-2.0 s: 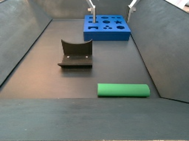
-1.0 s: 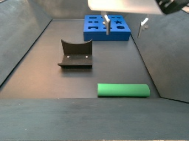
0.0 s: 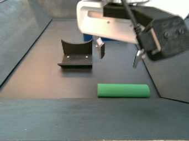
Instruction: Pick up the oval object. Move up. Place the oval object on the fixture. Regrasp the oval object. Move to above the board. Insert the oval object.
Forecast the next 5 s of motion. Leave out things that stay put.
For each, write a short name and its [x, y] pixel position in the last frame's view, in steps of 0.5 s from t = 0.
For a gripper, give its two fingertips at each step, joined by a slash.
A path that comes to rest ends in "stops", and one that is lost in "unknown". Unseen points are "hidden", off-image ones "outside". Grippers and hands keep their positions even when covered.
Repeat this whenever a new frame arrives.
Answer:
green oval peg: [123, 90] [123, 90] [123, 90] [124, 87] [124, 83] [124, 79] [124, 79] [123, 77] [123, 76] [126, 67] [130, 52]
gripper: [103, 58]/[132, 65] [101, 65]/[124, 78] [99, 70]/[115, 87] [94, 76]/[103, 96] [100, 75]/[104, 96] [106, 77]/[108, 88] [106, 78]/[108, 86] [106, 77]/[107, 85] [105, 75]/[107, 83] [107, 65]/[109, 73] [107, 54]/[109, 62]

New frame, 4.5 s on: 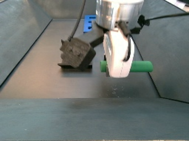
green oval peg: [126, 67] [130, 52] [135, 37] [122, 22] [102, 13] [87, 10] [77, 10] [75, 10] [76, 11] [76, 26] [76, 40]
gripper: [107, 65]/[109, 73] [107, 54]/[109, 62] [109, 39]/[112, 47] [99, 24]/[103, 30] [84, 15]/[90, 20] [72, 14]/[81, 18] [68, 17]/[79, 20] [68, 18]/[81, 19] [69, 19]/[81, 19] [71, 37]/[82, 37] [71, 53]/[81, 52]

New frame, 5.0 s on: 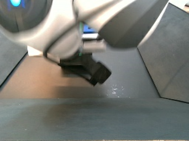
green oval peg: [76, 40] [76, 42] [76, 44] stops
gripper: [71, 53]/[81, 52] [65, 57]/[86, 56] [62, 44]/[85, 43] [62, 35]/[87, 34] [75, 35]/[100, 34] [89, 35]/[113, 35] [96, 32]/[116, 35] [98, 30]/[115, 34] [99, 32]/[113, 34] [101, 34]/[109, 32] [104, 36]/[107, 28]

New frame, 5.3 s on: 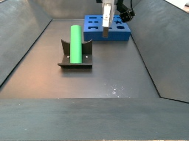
green oval peg: [76, 45] [76, 45] [76, 45] [76, 45] [76, 45] [76, 44] [75, 41] [75, 25] [74, 10] [81, 4] [89, 1]
gripper: [106, 36]/[106, 28] [106, 37]/[107, 28] [104, 36]/[106, 27] [95, 36]/[95, 27] [88, 36]/[86, 28] [82, 36]/[79, 28] [79, 32]/[77, 28] [79, 18]/[77, 13] [78, 1]/outside outside outside

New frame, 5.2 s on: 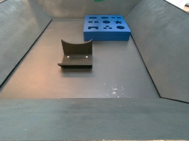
green oval peg: [99, 0] hidden hidden hidden hidden [102, 0] [100, 0] [99, 0] [100, 1] [103, 2] [106, 3]

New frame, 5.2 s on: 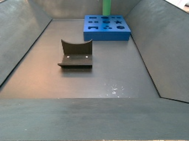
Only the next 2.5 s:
green oval peg: [107, 3] [106, 4] [106, 5] [106, 6] [105, 8] [108, 11]
gripper: outside outside outside outside outside [110, 4]/[110, 6]

